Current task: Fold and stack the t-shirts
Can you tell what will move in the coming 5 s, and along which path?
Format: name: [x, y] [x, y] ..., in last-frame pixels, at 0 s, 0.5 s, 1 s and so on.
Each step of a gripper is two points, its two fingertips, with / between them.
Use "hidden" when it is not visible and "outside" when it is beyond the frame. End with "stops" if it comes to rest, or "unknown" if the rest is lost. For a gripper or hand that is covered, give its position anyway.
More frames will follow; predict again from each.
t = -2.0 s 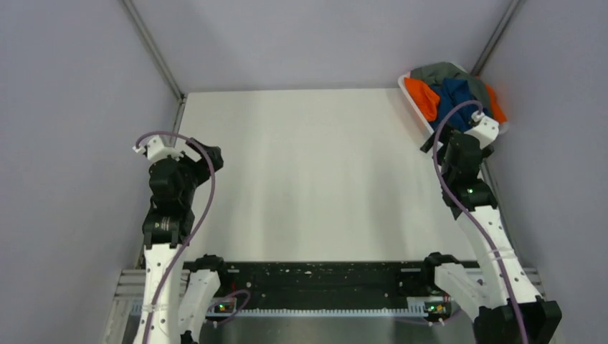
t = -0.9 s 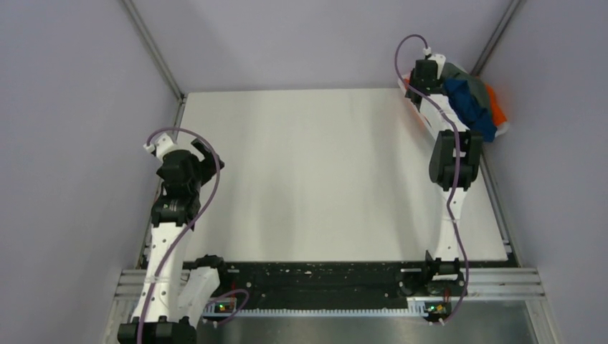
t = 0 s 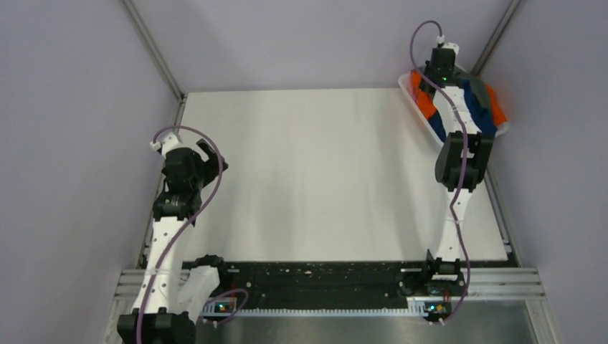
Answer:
green t-shirt: hidden [424, 114] [368, 152] [368, 152] [369, 152] [369, 152] [367, 152] [361, 155] [327, 176] [278, 203] [262, 207]
orange t-shirt: [443, 96] [418, 58] [394, 104] [419, 116] [427, 125] stops
gray t-shirt: [454, 84] [422, 94] [357, 116] [358, 116] [359, 116] [359, 116] [359, 116] [359, 116] [360, 124] stops
dark blue t-shirt: [462, 110] [454, 98] [434, 108] [451, 117] [459, 121] stops
pink t-shirt: hidden hidden [443, 93] [435, 87] stops
robot's left gripper: [198, 175]/[221, 158] [198, 175]/[220, 158] [198, 178]/[220, 161] [198, 180]/[220, 162] [204, 180]/[225, 163] [201, 178]/[223, 161] [203, 179]/[224, 163] [203, 180]/[225, 163] [209, 180]/[230, 163] stops
robot's right gripper: [427, 85]/[427, 85] [431, 5]/[431, 5] [444, 8]/[445, 8] [532, 42]/[532, 42] [449, 96]/[449, 97] [441, 78]/[466, 91] [351, 131]/[375, 125] [350, 149]/[350, 149] [288, 161]/[288, 161] [246, 199]/[246, 199] [271, 170]/[283, 157]

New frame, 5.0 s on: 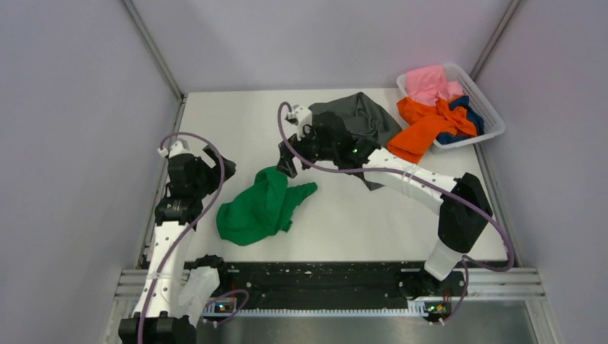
green t-shirt: [261, 207] [266, 204] [266, 204] [266, 204] [266, 204] [266, 204] [266, 204] [268, 202] [272, 196] [280, 171] [296, 135]
gray t-shirt: [360, 127] [359, 133] [357, 132] [390, 98] [444, 72] [451, 101] [457, 105] stops
robot's left gripper: [213, 181]/[233, 164] [224, 198]/[243, 181] [229, 209]/[248, 192] [224, 206]/[244, 189] [221, 209]/[241, 191] [222, 222]/[238, 204] [236, 235]/[248, 220] [248, 219]/[248, 219] [232, 196]/[232, 196] [215, 148]/[215, 148] [188, 67]/[188, 67]
robot's right gripper: [276, 167]/[293, 152] [346, 136]/[370, 133] [354, 135]/[354, 135] [392, 52]/[392, 52] [470, 63]/[470, 64] [413, 91]/[442, 95] [285, 210]/[296, 190] [273, 206]/[282, 192] [306, 171]/[306, 171] [357, 132]/[357, 132] [409, 45]/[409, 45]

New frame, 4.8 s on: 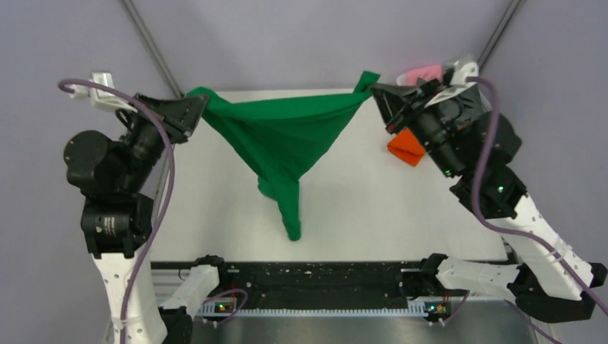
green t-shirt: [283, 137] [311, 132] [288, 151] [284, 171] [288, 177] [288, 177] [297, 178] [303, 168] [305, 158] [306, 152] [306, 152]
robot's left gripper: [204, 94]/[204, 94] [171, 79]/[171, 79] [202, 41]/[202, 41] [249, 99]/[254, 93] [255, 97]/[272, 81] [251, 181]/[271, 165] [252, 213]/[270, 194] [264, 157]/[282, 143] [279, 124]/[295, 109] [245, 141]/[270, 127] [234, 226]/[255, 213]
robot's right gripper: [373, 84]/[373, 84] [424, 45]/[424, 45] [370, 44]/[370, 44] [337, 94]/[338, 94] [329, 96]/[351, 94] [318, 139]/[338, 136] [322, 162]/[343, 159] [323, 185]/[344, 184] [312, 175]/[334, 172] [358, 143]/[385, 148] [375, 175]/[403, 180]

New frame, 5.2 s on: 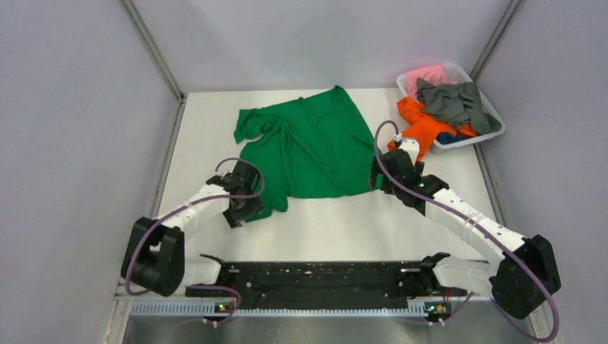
green t-shirt: [306, 152] [306, 152] [306, 152] [306, 152] [306, 152] [306, 152] [306, 152] [306, 151] [305, 150] [303, 156] [284, 211]
robot's left gripper: [241, 225]/[258, 214] [248, 220]/[257, 215] [253, 212]/[253, 212] [245, 211]/[245, 211] [245, 212]/[245, 212] [243, 211]/[243, 211] [242, 211]/[242, 211] [241, 211]/[241, 211] [228, 169]/[228, 169] [164, 125]/[164, 125] [78, 142]/[78, 142]
robot's right gripper: [374, 179]/[402, 183] [374, 180]/[402, 184] [381, 180]/[408, 185] [382, 177]/[405, 182] [381, 179]/[396, 182] [383, 176]/[395, 179] [384, 175]/[392, 177] [386, 172]/[386, 172] [391, 152]/[391, 152] [435, 98]/[435, 98] [475, 118]/[475, 118]

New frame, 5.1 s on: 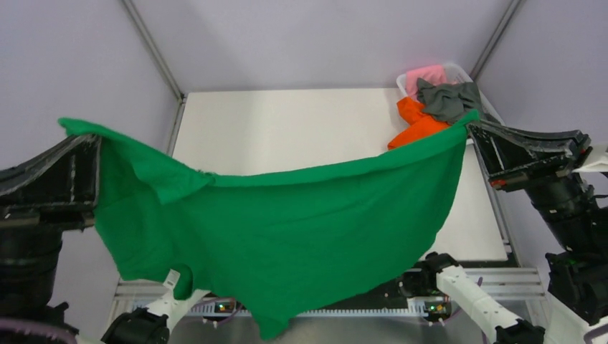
green t-shirt: [278, 226] [305, 217] [310, 228] [307, 200] [307, 195] stops
robot's left gripper: [98, 119]/[98, 119] [231, 106]/[231, 106] [246, 133]/[246, 133] [249, 109]/[249, 109] [238, 106]/[259, 97] [253, 153]/[273, 141] [254, 165]/[274, 152] [251, 152]/[272, 139] [257, 137]/[276, 125] [260, 132]/[273, 122] [267, 120]/[270, 117]
robot's right gripper: [470, 115]/[470, 115] [389, 130]/[389, 130] [370, 149]/[370, 149] [376, 123]/[377, 123] [362, 115]/[385, 120] [319, 140]/[341, 138] [322, 128]/[344, 128] [331, 115]/[354, 115] [342, 151]/[366, 151] [342, 156]/[365, 156] [344, 159]/[367, 158]

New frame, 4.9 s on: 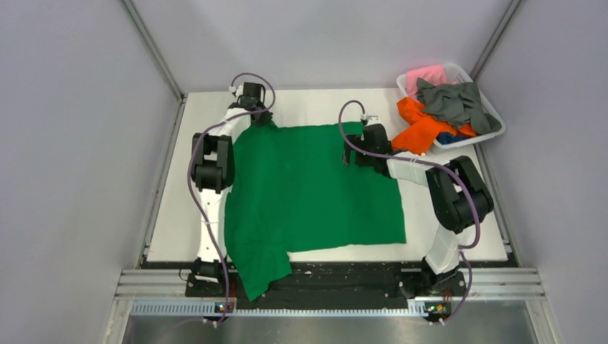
green t-shirt: [307, 192] [307, 192] [307, 192] [307, 192] [306, 173] [298, 156] stops
robot's left gripper: [266, 121]/[269, 119] [276, 104]/[286, 94] [251, 101]/[270, 86] [238, 174]/[259, 162] [235, 148]/[255, 136] [236, 122]/[253, 108] [233, 158]/[255, 142] [228, 245]/[244, 227] [235, 240]/[242, 232] [241, 227]/[241, 227] [240, 227]/[240, 227]
robot's right gripper: [343, 158]/[367, 158] [346, 160]/[369, 160] [352, 156]/[377, 156] [352, 159]/[377, 161] [353, 142]/[376, 145] [349, 130]/[371, 134] [361, 154]/[388, 158] [375, 188]/[402, 192] [375, 188]/[401, 192] [373, 190]/[398, 195] [374, 197]/[387, 201]

